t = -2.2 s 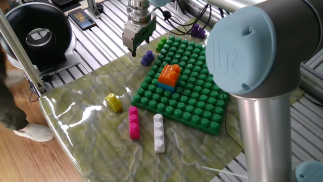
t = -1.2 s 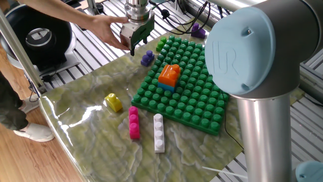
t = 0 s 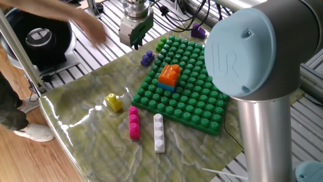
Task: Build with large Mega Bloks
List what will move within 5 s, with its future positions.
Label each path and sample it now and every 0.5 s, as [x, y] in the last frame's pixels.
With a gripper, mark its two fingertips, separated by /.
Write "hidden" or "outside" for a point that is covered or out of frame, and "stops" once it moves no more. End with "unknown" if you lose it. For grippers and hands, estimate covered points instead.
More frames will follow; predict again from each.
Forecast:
robot gripper: [136, 50]/[141, 45] [137, 50]/[141, 45] [138, 52]/[143, 46] [138, 54]/[145, 46] [138, 55]/[147, 47] [138, 58]/[149, 48] [140, 59]/[150, 49] [141, 61]/[151, 51] [141, 62]/[151, 52] stops

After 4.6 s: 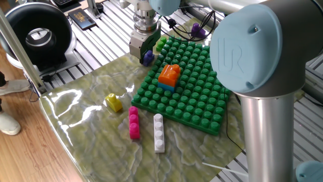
violet two-stud block: [148, 58] [148, 58] [148, 58] [148, 58] [148, 58] [148, 58] [148, 58] [147, 57] [145, 52] [147, 48] [154, 48]
robot gripper: [142, 64]/[151, 54] [142, 64]/[151, 54] [142, 64]/[151, 54] [142, 64]/[151, 54] [142, 65]/[151, 55] [142, 65]/[151, 55] [142, 65]/[151, 55] [141, 63]/[150, 53] [138, 59]/[148, 49] [140, 55]/[150, 44] [147, 56]/[157, 45]

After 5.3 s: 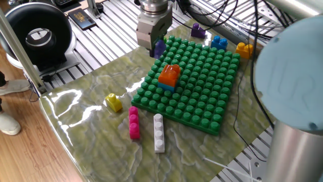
violet two-stud block: [159, 49] [164, 52] [162, 51] [157, 50] [165, 53] [170, 56] [170, 56] [171, 56] [172, 57] [176, 59] [176, 61]
robot gripper: [152, 57]/[161, 45] [157, 60]/[166, 48] [155, 59]/[165, 48] [150, 57]/[160, 45] [158, 61]/[168, 49] [163, 64]/[172, 52] [163, 64]/[172, 52] [163, 64]/[173, 52] [164, 65]/[174, 53] [169, 67]/[178, 55] [169, 68]/[177, 57]

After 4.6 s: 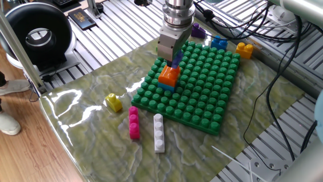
violet two-stud block: [176, 59] [176, 61] [175, 63] [175, 65] [175, 66] [175, 66] [175, 67] [175, 67] [175, 67] stops
robot gripper: [169, 67]/[178, 55] [169, 69]/[177, 57] [168, 71]/[177, 59] [168, 73]/[177, 60] [168, 74]/[177, 61] [168, 74]/[177, 62] [168, 74]/[177, 62] [168, 74]/[177, 62] [168, 75]/[177, 63] stops

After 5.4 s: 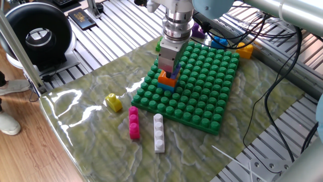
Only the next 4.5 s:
robot gripper: [169, 78]/[176, 66] [169, 78]/[176, 66] [169, 79]/[176, 67] [169, 79]/[176, 67] [168, 80]/[176, 68] [169, 80]/[176, 68] [168, 84]/[176, 67] [167, 77]/[176, 60] [164, 67]/[174, 51] [163, 63]/[173, 48]

